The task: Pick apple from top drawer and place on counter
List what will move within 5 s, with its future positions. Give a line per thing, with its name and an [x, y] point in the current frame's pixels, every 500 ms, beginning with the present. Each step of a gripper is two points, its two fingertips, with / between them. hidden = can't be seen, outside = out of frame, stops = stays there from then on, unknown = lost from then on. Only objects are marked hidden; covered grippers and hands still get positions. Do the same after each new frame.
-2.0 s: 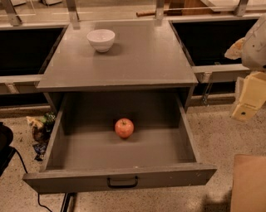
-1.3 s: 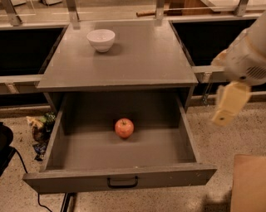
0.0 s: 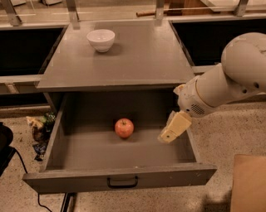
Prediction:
red apple: [124, 128] [124, 128] [124, 128] [124, 128] [124, 128] [124, 128] [124, 128] [125, 127] [128, 125] [134, 120] [140, 116]
robot gripper: [161, 140]/[174, 91] [146, 144]/[161, 99] [130, 148]/[148, 107] [120, 149]/[142, 111] [116, 148]/[139, 114] [115, 144]/[137, 114] [114, 141]/[136, 115] [116, 135]/[132, 116] [119, 131]/[132, 115] [125, 126]/[138, 109] [131, 121]/[143, 104]

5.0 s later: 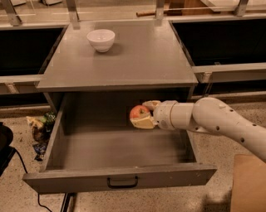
red apple: [140, 116] [142, 99] [144, 82] [144, 67] [141, 54] [139, 47] [138, 46] [138, 47] [138, 49] [136, 52] [135, 53]
brown cardboard box: [250, 184] [250, 184] [250, 184] [250, 183] [248, 178] [246, 168] [247, 157] [252, 155] [258, 153] hidden hidden
robot gripper: [131, 121]/[143, 104] [134, 106]/[144, 86] [136, 91]/[146, 69] [136, 76]/[146, 53] [133, 63]/[142, 41] [131, 53]/[140, 34] [130, 49]/[139, 35] [129, 50]/[139, 37] [129, 51]/[138, 38] [128, 54]/[136, 42] [127, 55]/[136, 43]

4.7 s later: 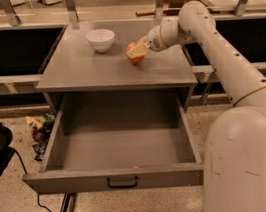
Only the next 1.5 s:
robot gripper: [128, 55]/[136, 43] [127, 55]/[136, 43] [126, 55]/[135, 43] [127, 56]/[141, 41]

